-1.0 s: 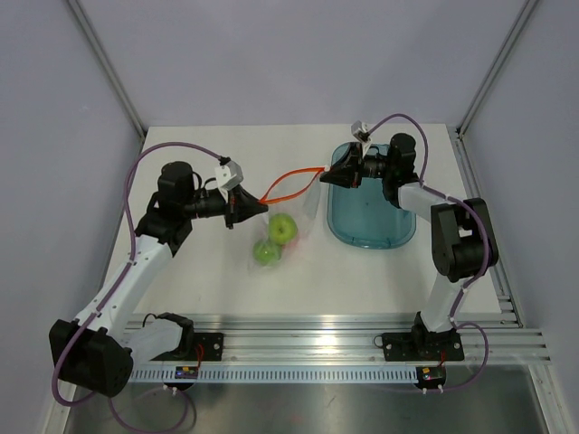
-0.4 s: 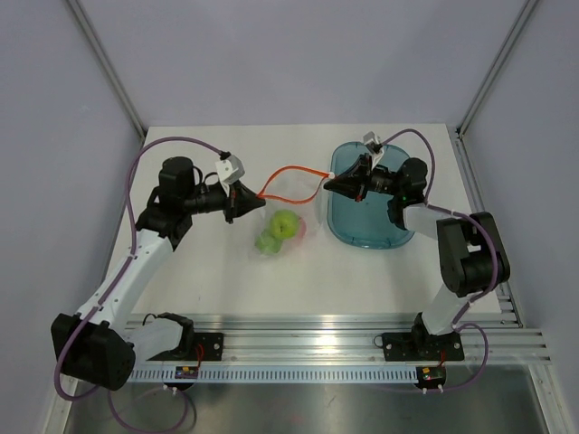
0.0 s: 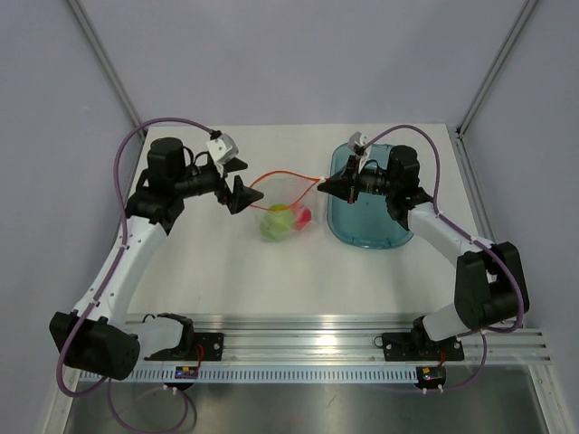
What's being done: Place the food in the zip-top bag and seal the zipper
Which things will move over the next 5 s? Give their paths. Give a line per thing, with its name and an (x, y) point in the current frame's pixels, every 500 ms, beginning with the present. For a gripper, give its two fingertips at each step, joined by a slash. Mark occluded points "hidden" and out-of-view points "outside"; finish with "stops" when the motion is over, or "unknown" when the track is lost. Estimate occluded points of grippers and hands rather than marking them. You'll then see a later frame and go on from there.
clear zip-top bag with orange zipper: (286, 206) (283, 209) (283, 212) (285, 212) (285, 212) (285, 212) (284, 212) (281, 211) (283, 205) (285, 198) (283, 171)
green apple: (280, 218) (284, 222) (282, 225) (281, 225) (281, 225) (282, 225) (282, 225) (284, 222) (282, 213) (280, 204) (277, 179)
small darker green fruit: (272, 229) (270, 226) (269, 227) (270, 227) (270, 227) (270, 227) (270, 227) (272, 226) (272, 222) (272, 218) (268, 195)
red apple: (299, 216) (296, 218) (296, 221) (298, 222) (298, 222) (297, 221) (297, 221) (299, 218) (299, 215) (299, 212) (295, 187)
robot's left gripper: (248, 166)/(263, 193) (285, 159)/(297, 190) (315, 176)/(323, 202) (321, 179)/(326, 196) (324, 181)/(327, 190) (325, 185)/(327, 194) (325, 191)/(325, 191) (314, 188)/(314, 188) (277, 187)/(277, 188) (236, 181)/(237, 181) (232, 168)/(233, 168)
robot's right gripper: (318, 186)/(318, 186) (316, 196)/(316, 196) (319, 195)/(319, 195) (320, 196)/(320, 196) (320, 197)/(320, 197) (320, 197)/(320, 197) (320, 196)/(320, 196) (323, 187)/(323, 187) (328, 178)/(328, 178) (330, 173)/(330, 173) (325, 159)/(325, 159)

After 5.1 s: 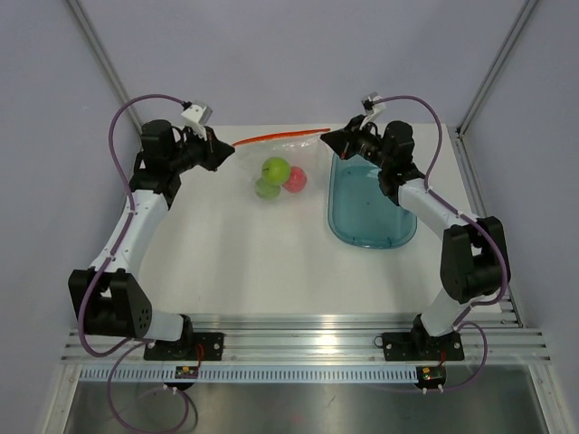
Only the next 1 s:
clear zip-top bag with orange zipper: (282, 163) (273, 195) (263, 225)
green apple: (276, 171) (261, 198) (246, 223)
small darker green fruit: (267, 187) (252, 196) (237, 203)
red apple: (294, 179) (280, 193) (267, 207)
robot's left gripper: (232, 147)/(233, 148) (207, 172)/(234, 177) (195, 186)/(223, 180)
robot's right gripper: (322, 136)/(322, 136) (314, 178)/(333, 169) (364, 170)/(395, 178)

